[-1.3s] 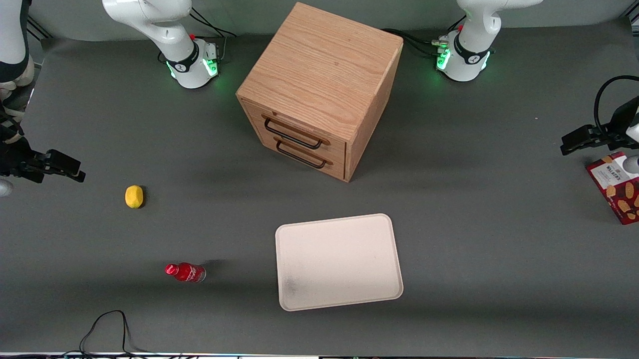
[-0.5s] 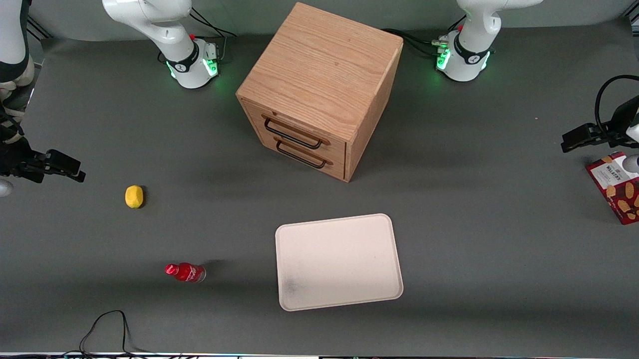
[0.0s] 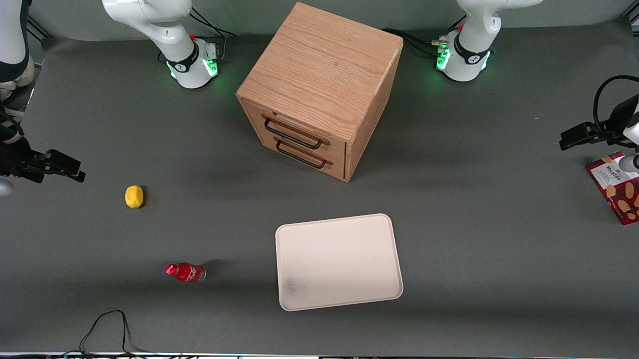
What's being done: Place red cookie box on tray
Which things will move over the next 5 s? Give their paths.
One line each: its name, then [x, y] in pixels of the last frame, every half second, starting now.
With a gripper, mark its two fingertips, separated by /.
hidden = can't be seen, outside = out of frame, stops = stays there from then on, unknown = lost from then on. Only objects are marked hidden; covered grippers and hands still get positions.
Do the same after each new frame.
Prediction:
gripper: [562, 146]/[605, 141] [562, 149]/[604, 143] [609, 150]/outside outside outside outside outside outside [623, 193]/outside [619, 192]/outside [626, 189]/[629, 188]

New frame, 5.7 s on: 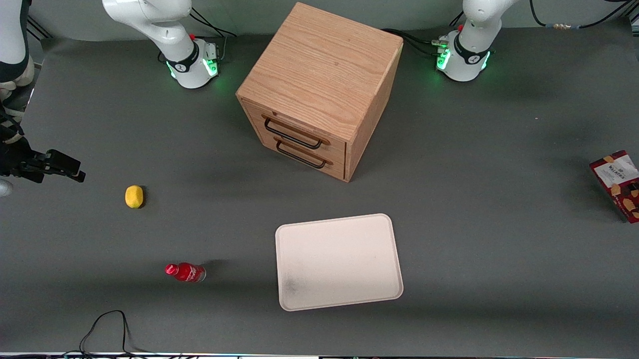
red cookie box: [625, 186] [637, 160] [604, 170] [570, 179] [537, 189] [448, 211] [395, 231] [385, 243] [384, 247] stops
gripper: [632, 187]/[633, 187] outside outside outside [545, 189]/[547, 189] [450, 215]/[451, 215] [394, 232]/[395, 231] [386, 245]/[387, 244] [385, 250]/[386, 250] [380, 254]/[392, 251] [374, 255]/[401, 250]

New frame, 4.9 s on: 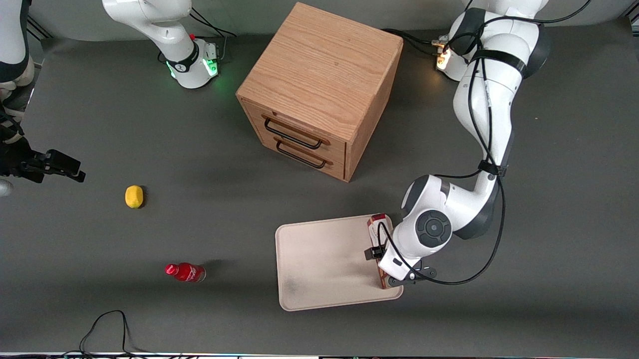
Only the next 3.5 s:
gripper: [373, 255]/[401, 250] [379, 256]/[406, 250] [436, 247]/[468, 239] [497, 217]/[532, 212] [542, 191]/[579, 184] [561, 172]/[599, 163] [563, 174]/[603, 165] [563, 175]/[605, 167]

